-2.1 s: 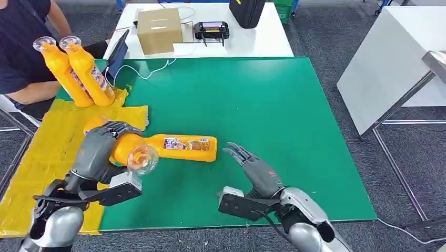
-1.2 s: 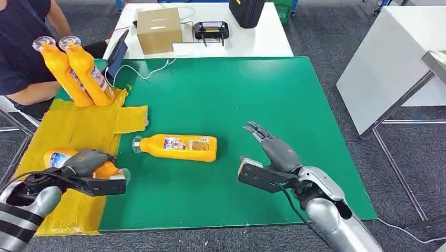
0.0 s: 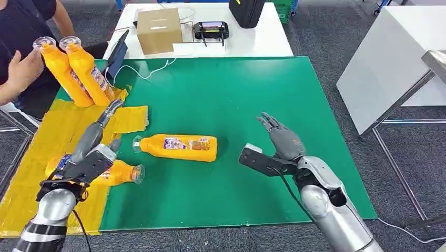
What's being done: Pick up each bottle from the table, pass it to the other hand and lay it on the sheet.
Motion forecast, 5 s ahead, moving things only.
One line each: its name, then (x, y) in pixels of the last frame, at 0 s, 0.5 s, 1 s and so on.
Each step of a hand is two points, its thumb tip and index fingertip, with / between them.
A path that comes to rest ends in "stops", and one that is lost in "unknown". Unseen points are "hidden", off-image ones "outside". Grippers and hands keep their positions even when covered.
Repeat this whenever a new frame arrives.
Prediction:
orange juice bottle: (93, 170) (90, 169) (19, 142) (27, 90) (37, 110) (111, 140) (78, 108) (44, 75) (49, 76) (53, 78) (57, 79)
orange juice bottle: (177, 148) (177, 148) (177, 148) (177, 148) (177, 148) (197, 148) (205, 148) (213, 149) (211, 153) (210, 157) (209, 161)
left robot hand: (119, 140)/(123, 102) (108, 130)/(119, 86) (105, 126)/(119, 80) (105, 125)/(120, 79) (105, 125)/(120, 79) (106, 125)/(121, 78) (105, 118)/(120, 72) (103, 110)/(118, 65) (106, 108)/(122, 62) (108, 106)/(125, 59) (111, 104)/(128, 56)
right robot hand: (249, 147)/(256, 117) (239, 153)/(240, 113) (228, 163)/(221, 122) (226, 168)/(218, 127) (229, 170)/(220, 129) (231, 171)/(223, 129) (232, 170)/(228, 134) (233, 169)/(232, 138) (233, 172)/(231, 141) (232, 176)/(230, 145) (232, 179)/(229, 149)
human hand: (18, 52)/(39, 50) (60, 132)/(53, 151) outside (42, 90)/(57, 104) (26, 102)/(29, 129) (89, 118)/(84, 136) (69, 105)/(73, 120) (49, 91)/(63, 103) outside outside outside

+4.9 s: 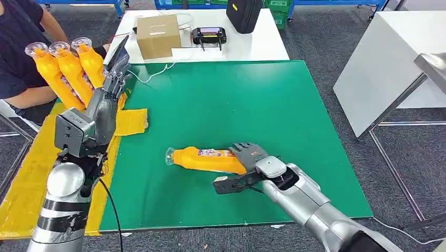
orange juice bottle: (208, 160) (209, 164) (210, 166) (210, 167) (215, 158) (233, 150) (237, 141) (229, 125) (197, 126) (171, 134) (147, 146)
left robot hand: (110, 104)/(128, 56) (115, 104)/(132, 56) (116, 103)/(134, 54) (118, 104)/(135, 55) (112, 101)/(130, 52) (84, 117)/(100, 71) (110, 129)/(121, 96) (134, 148)/(136, 111) (148, 159)/(149, 121) (152, 161)/(150, 125) (154, 157)/(154, 115)
right robot hand: (232, 178)/(229, 148) (234, 181)/(229, 152) (236, 182)/(231, 154) (236, 183)/(231, 155) (237, 181)/(237, 153) (247, 187)/(256, 159) (249, 181)/(262, 152) (244, 167)/(255, 135) (223, 172)/(230, 131) (206, 180)/(207, 135) (190, 192)/(188, 146)

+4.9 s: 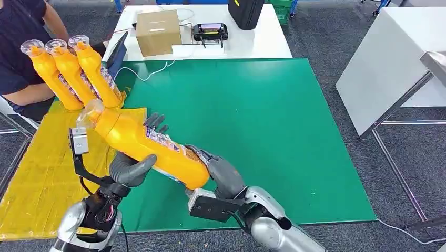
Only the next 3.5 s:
orange juice bottle: (148, 147) (142, 144) (136, 142) (122, 151) (96, 176) (98, 180) (123, 162) (124, 142)
left robot hand: (154, 157)/(155, 114) (155, 157)/(149, 118) (157, 157)/(143, 123) (142, 167)/(131, 136) (102, 192)/(111, 161) (100, 198)/(115, 159) (120, 193)/(122, 152) (109, 164)/(129, 119)
right robot hand: (189, 191)/(186, 145) (196, 194)/(194, 146) (203, 196)/(203, 147) (224, 185)/(233, 132) (264, 154)/(295, 96) (272, 148)/(308, 90) (272, 150)/(305, 93) (288, 165)/(323, 102)

